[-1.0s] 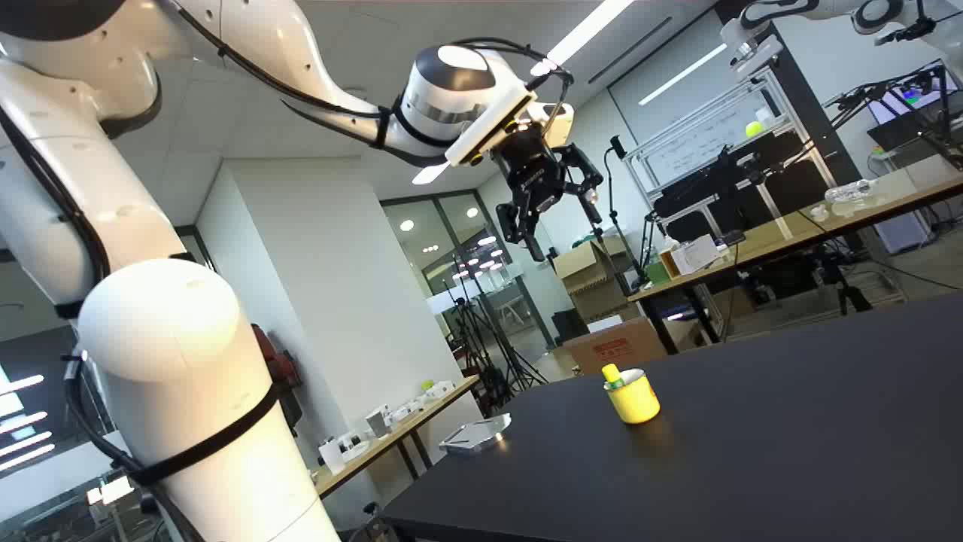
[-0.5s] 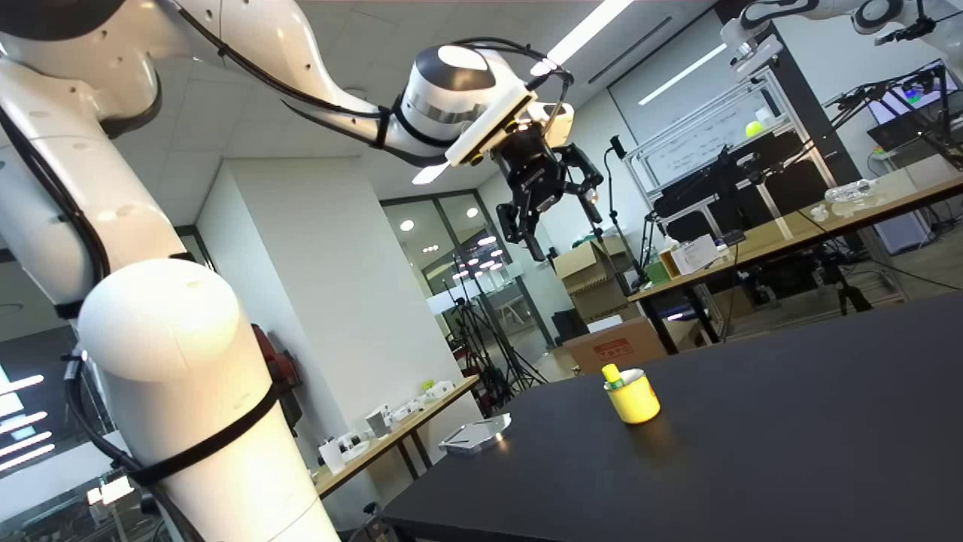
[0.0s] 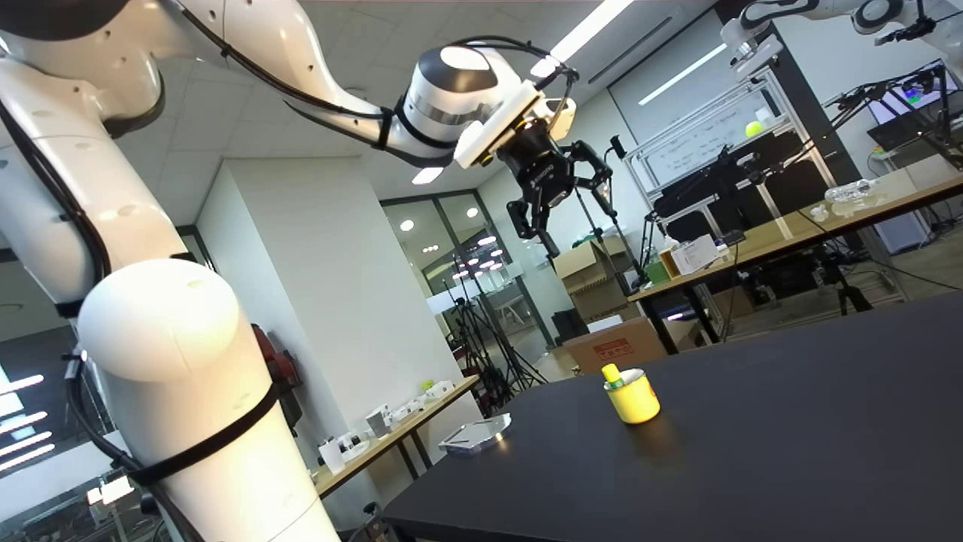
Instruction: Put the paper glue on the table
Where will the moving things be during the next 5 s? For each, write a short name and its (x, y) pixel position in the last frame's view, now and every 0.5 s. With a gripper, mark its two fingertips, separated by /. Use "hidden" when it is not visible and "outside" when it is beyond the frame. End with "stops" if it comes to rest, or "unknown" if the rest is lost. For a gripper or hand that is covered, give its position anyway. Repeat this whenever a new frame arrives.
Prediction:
green and yellow glue stick: (620, 391) (620, 391) (620, 391) (620, 391) (620, 391) (620, 391) (620, 391) (615, 381) (608, 366) (602, 351) (612, 367)
black two-finger gripper: (554, 254)/(611, 214) (596, 257)/(644, 215) (583, 282)/(627, 253) (574, 310)/(614, 286) (581, 321)/(620, 300) (586, 346)/(624, 324) (590, 371)/(627, 347) (589, 367)/(619, 347) (586, 351)/(608, 337) (583, 336)/(597, 327) (594, 353)/(609, 345)

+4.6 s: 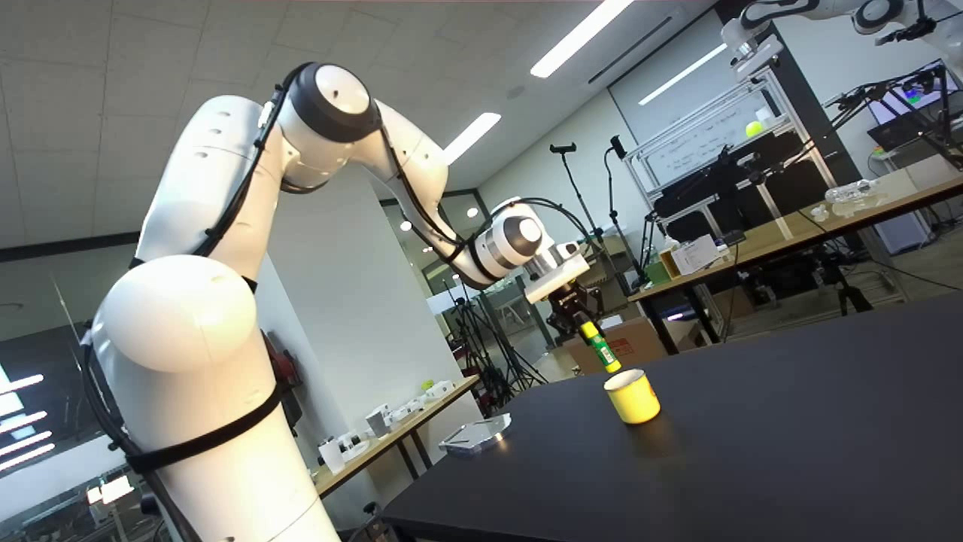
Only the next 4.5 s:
green and yellow glue stick: (600, 348) (615, 372) (630, 395) (652, 422) (672, 441) (683, 453) (678, 454) stops
black two-finger gripper: (582, 333)/(594, 325) (596, 358)/(613, 349) (611, 382)/(632, 374) (632, 411)/(658, 403) (652, 432)/(680, 425) (664, 444)/(691, 437) (661, 446)/(688, 439) (654, 444)/(682, 437) (648, 447)/(691, 440) (644, 452)/(701, 443)

